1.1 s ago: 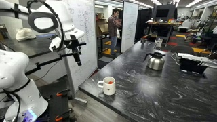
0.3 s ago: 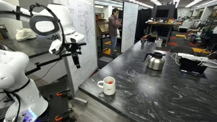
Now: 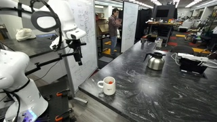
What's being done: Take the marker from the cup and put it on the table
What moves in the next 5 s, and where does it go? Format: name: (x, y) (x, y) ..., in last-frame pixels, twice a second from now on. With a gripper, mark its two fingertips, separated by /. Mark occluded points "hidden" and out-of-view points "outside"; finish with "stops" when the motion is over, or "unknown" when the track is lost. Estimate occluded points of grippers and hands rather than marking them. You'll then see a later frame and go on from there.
marker with orange-red cap: (109, 86) (109, 86) (109, 86) (109, 86) (109, 86) (109, 86) (109, 86) (109, 86) (110, 86) (111, 81) (111, 74)
gripper: (81, 65)/(81, 58) (94, 64)/(97, 57) (106, 72)/(112, 66) (108, 75)/(115, 71) (108, 77)/(114, 75) (106, 81)/(112, 79) (107, 81)/(112, 79) (108, 82)/(113, 81) (110, 84)/(114, 82) (111, 83)/(113, 83) (112, 79)/(115, 78)

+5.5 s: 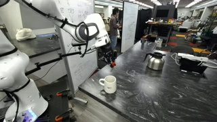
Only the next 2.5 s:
marker with orange-red cap: (112, 66) (106, 65) (107, 66) (111, 67) (114, 73) (114, 75)
gripper: (112, 67)/(115, 65) (106, 65)/(108, 63) (109, 66)/(110, 64) (113, 67)/(113, 66) (115, 68)/(116, 66) (116, 68)/(117, 63)

